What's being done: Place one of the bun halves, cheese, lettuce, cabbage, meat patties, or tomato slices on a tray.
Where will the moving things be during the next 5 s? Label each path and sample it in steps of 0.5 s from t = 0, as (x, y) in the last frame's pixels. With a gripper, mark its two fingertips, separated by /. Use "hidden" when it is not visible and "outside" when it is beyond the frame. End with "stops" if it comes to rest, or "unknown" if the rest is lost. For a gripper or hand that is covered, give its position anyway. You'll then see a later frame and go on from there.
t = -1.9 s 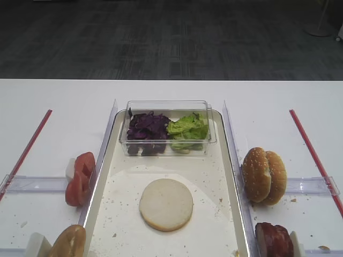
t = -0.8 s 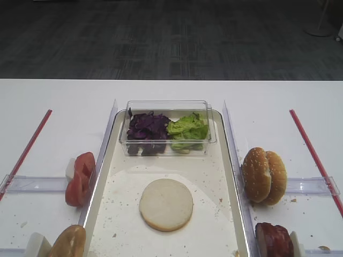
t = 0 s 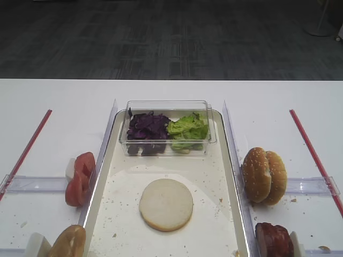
robot's right gripper: outside outside (301, 93)/(335, 93) (283, 99)/(312, 101) (273, 98)/(301, 101) (229, 100)/(257, 97) (179, 108)/(205, 102) (171, 112)/(197, 106) (169, 115)/(191, 110) (169, 128)/(189, 122) (170, 136)/(189, 131)

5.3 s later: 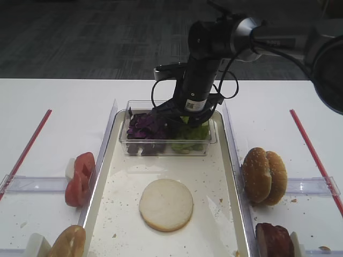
green lettuce leaf: (188, 127) (189, 127) (190, 127) (190, 127) (190, 124) (188, 114) (184, 108) (174, 113) (158, 136) (164, 168) (172, 188)
robot's right gripper: (172, 135)/(188, 131) (174, 135)/(186, 131) (177, 132)/(183, 130) (180, 132)/(183, 132) (181, 121)/(183, 121) (177, 104)/(179, 103) (177, 100)/(180, 100) (161, 108)/(163, 107) (143, 120)/(146, 119) (150, 169)/(153, 168) (155, 177)/(158, 175)

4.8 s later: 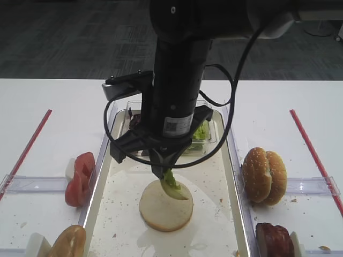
green lettuce leaf: (172, 184) (171, 192) (171, 199) (169, 201) (167, 201) (166, 200) (164, 199) (162, 199) (156, 200) (150, 202) (145, 203)
robot's right gripper: (155, 177)/(158, 176) (155, 180)/(158, 178) (154, 195)/(157, 193) (153, 197)/(156, 196) (151, 198)/(160, 192) (145, 202)/(166, 188) (145, 204)/(172, 185) (149, 209)/(177, 189) (132, 179)/(161, 161) (129, 173)/(158, 155) (141, 161)/(170, 146)

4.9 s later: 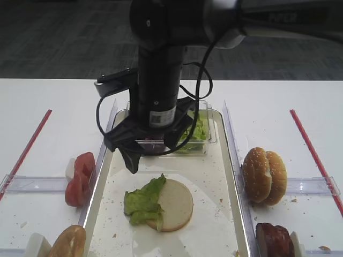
robot's right gripper: (134, 169)/(163, 152) (176, 119)/(205, 111) (220, 99)/(249, 95) (256, 91)/(286, 88) (286, 87)/(318, 85) (300, 85)/(331, 84) (311, 80)/outside outside outside outside outside

